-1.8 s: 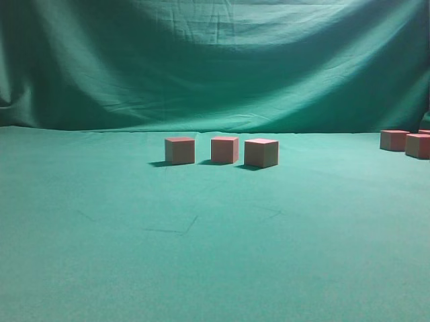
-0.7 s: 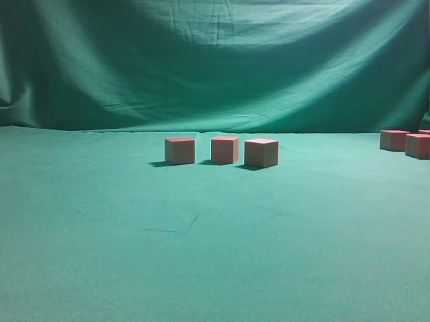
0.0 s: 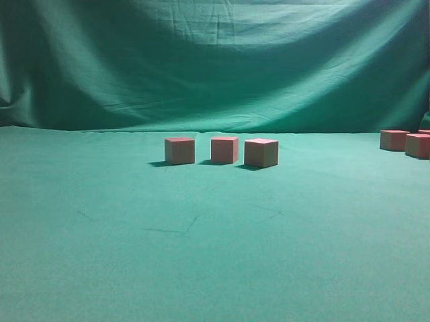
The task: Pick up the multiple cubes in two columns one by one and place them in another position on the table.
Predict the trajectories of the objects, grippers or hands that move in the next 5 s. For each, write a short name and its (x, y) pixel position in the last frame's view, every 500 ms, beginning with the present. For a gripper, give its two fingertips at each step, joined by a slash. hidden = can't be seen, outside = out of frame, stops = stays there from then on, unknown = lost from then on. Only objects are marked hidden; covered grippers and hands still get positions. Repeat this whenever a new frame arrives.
pink cube: hidden hidden hidden hidden (169, 91) (151, 131) (153, 145) (156, 153) (156, 152) (156, 149) (155, 147)
black robot gripper: outside outside outside outside (146, 91)/(186, 97) (132, 130)/(168, 137) (135, 144)/(169, 149) (138, 153)/(171, 155) (139, 152)/(172, 154) (138, 149)/(171, 151) (138, 147)/(171, 149)

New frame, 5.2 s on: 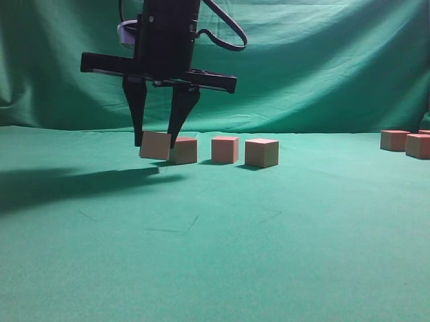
pink cube: (155, 146) (154, 158) stops
black robot gripper: (138, 146)/(171, 148) (129, 160)/(170, 162) (109, 141)/(168, 149) (91, 60)/(148, 74) outside outside outside outside (423, 132)/(429, 132) (424, 153)/(429, 153) (425, 144)/(429, 143)

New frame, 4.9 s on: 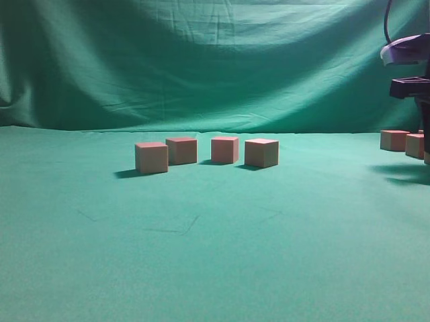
pink cube: (429, 154) (408, 94) (261, 71) (220, 101) (179, 131) (167, 147) (169, 157) (170, 161) (171, 162) stops
black robot gripper: (429, 154)/(429, 154) (398, 95)/(419, 91) (251, 70)/(276, 68) (208, 100)/(237, 99) (165, 131)/(199, 130) (154, 148)/(187, 146) (156, 158)/(188, 155) (156, 159)/(189, 156) (154, 155)/(189, 152) (152, 151)/(189, 148) (125, 83)/(179, 87)

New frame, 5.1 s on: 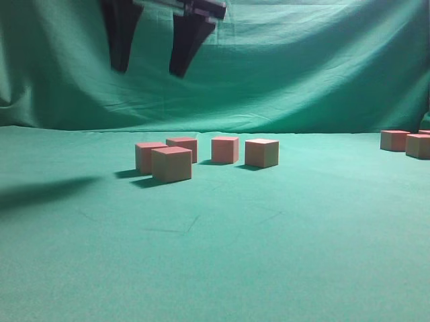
pink cube: hidden hidden hidden hidden hidden hidden hidden hidden (289, 32) (264, 70) (226, 126)
black robot gripper: (120, 71)/(177, 76) outside outside outside outside outside outside outside (274, 35)/(303, 30) (251, 75)/(276, 69) (216, 134)/(236, 126)

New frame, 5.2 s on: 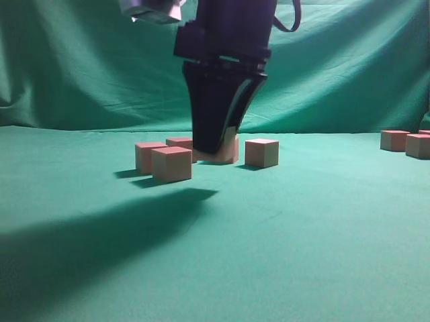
pink cube: (214, 144) (208, 157) (205, 166) (207, 170) stops
black robot gripper: (205, 153)/(224, 145) (199, 166)/(219, 157) (196, 176)/(216, 167) (197, 180)/(217, 170) (196, 173)/(218, 163) (177, 119)/(214, 114) (166, 86)/(211, 85) outside outside (413, 103)/(429, 103) (393, 126)/(429, 126)

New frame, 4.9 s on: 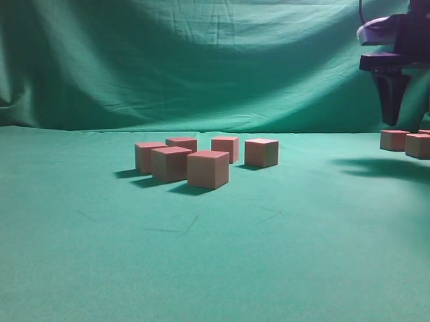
pink cube: (419, 146) (419, 146) (419, 146) (417, 146) (386, 79) (332, 73) (278, 68) (241, 122) (248, 154) (249, 170) (250, 177)
black robot gripper: (390, 125)/(429, 125) (402, 132)/(429, 132) (395, 150)/(429, 150) (405, 152)/(429, 149) (374, 84)/(401, 81) (315, 78)/(350, 78) (257, 72)/(298, 75) (218, 128)/(261, 132) (227, 161)/(268, 161) (229, 177)/(269, 176) (230, 185)/(270, 184)

